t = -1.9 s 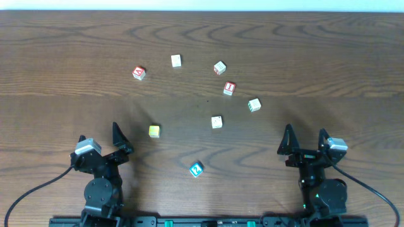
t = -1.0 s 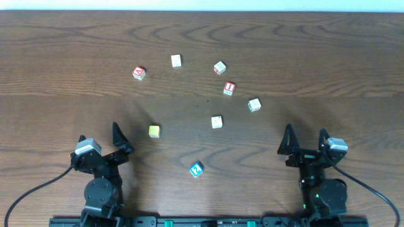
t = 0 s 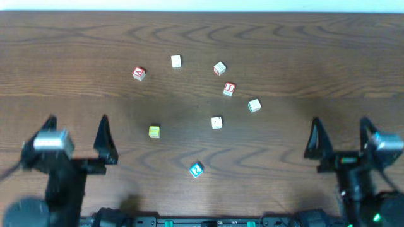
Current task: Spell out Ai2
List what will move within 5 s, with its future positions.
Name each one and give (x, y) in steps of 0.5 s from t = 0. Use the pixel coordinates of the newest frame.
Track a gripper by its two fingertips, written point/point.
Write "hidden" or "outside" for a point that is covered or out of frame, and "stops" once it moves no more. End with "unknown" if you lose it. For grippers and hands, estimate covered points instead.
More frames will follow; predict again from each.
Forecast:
red letter I block: (229, 88) (229, 88) (229, 88) (229, 88) (229, 88) (227, 90) (220, 93) (213, 98) (205, 98) hidden hidden
left gripper: (52, 115)/(105, 115) (80, 64)/(125, 64) (99, 55)/(131, 50) (113, 57)/(140, 53) (116, 59)/(142, 56) (115, 61)/(142, 58) (115, 62)/(142, 60) (115, 63)/(141, 61) stops
right gripper: (316, 117)/(365, 117) (289, 76)/(334, 77) (260, 71)/(295, 73) (233, 71)/(262, 79) (222, 78)/(248, 87) (217, 86)/(239, 93) (213, 90)/(229, 95) (207, 95)/(219, 98) (199, 96)/(211, 98) (200, 95)/(211, 96) (202, 94)/(214, 96)

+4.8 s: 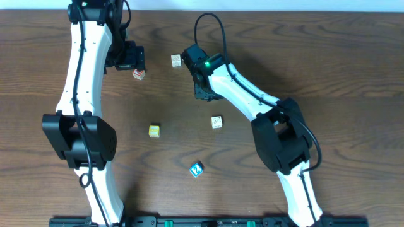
left gripper: (114, 64)/(140, 64) (114, 64)/(140, 64) (114, 65)/(140, 64) (114, 64)/(140, 63) (118, 68)/(141, 61) (125, 76)/(145, 61) (132, 82)/(147, 61) (135, 79)/(145, 65) stops
right gripper: (203, 94)/(213, 96) (202, 95)/(214, 97) (201, 96)/(216, 98) (203, 84)/(222, 87) (218, 71)/(242, 75) (242, 62)/(268, 67) (260, 54)/(289, 60) stops

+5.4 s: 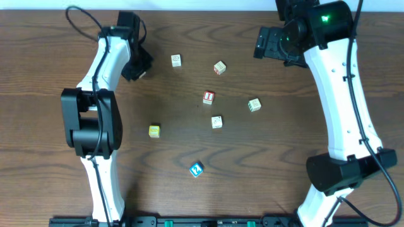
red letter A block: (140, 71) hidden (187, 88) hidden hidden hidden hidden (193, 95) stops
left gripper: (135, 74)/(144, 67) (174, 69)/(184, 69) (182, 88)/(193, 89) (186, 90)/(196, 91) (188, 92)/(198, 93) (187, 95)/(198, 96) (184, 92)/(200, 94) (181, 91)/(199, 93) (179, 92)/(194, 94) (176, 94)/(189, 95) (177, 94)/(189, 96)

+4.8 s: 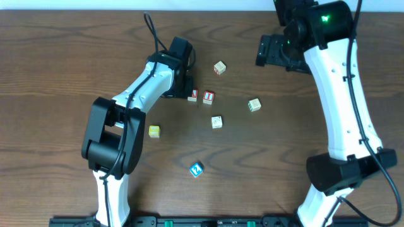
red letter A block: (193, 95) (196, 96) (198, 96) stops
left gripper: (175, 94)/(187, 95) (179, 95)/(191, 96) (181, 95)/(193, 96) (181, 95)/(193, 96) (182, 95)/(195, 96) (175, 95)/(188, 96) (155, 94)/(167, 95) (134, 94)/(147, 94) (122, 100)/(135, 100) (119, 106)/(131, 106) (119, 106)/(132, 106)
right gripper: (263, 64)/(292, 69) (263, 64)/(292, 69) (263, 64)/(292, 69) (263, 64)/(292, 69) (263, 64)/(292, 69) (262, 70)/(292, 74) (260, 84)/(292, 86) (257, 98)/(292, 98) (241, 145)/(271, 136) (213, 184)/(237, 166) (189, 179)/(210, 162)

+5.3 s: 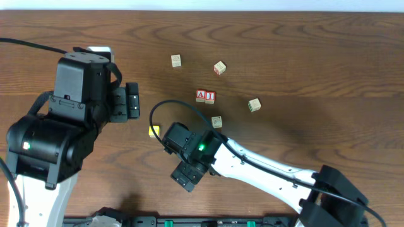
right gripper: (184, 178)/(203, 161) (189, 178)/(206, 162) (191, 175)/(204, 163) (192, 174)/(203, 164) (193, 173)/(202, 165) (193, 173)/(201, 165) (193, 173)/(201, 165) (198, 154)/(207, 148) (205, 132)/(215, 126) (213, 113)/(223, 109) (223, 101)/(234, 100)

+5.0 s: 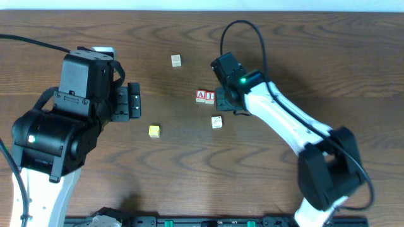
right gripper: (223, 101)/(234, 100) (218, 99)/(229, 99) (218, 98)/(229, 98) (217, 98)/(228, 98) (217, 99)/(227, 99) (217, 99)/(227, 99) (217, 99)/(229, 99) (216, 99)/(230, 99) (216, 98)/(232, 99) (222, 97)/(239, 98) (229, 96)/(246, 98)

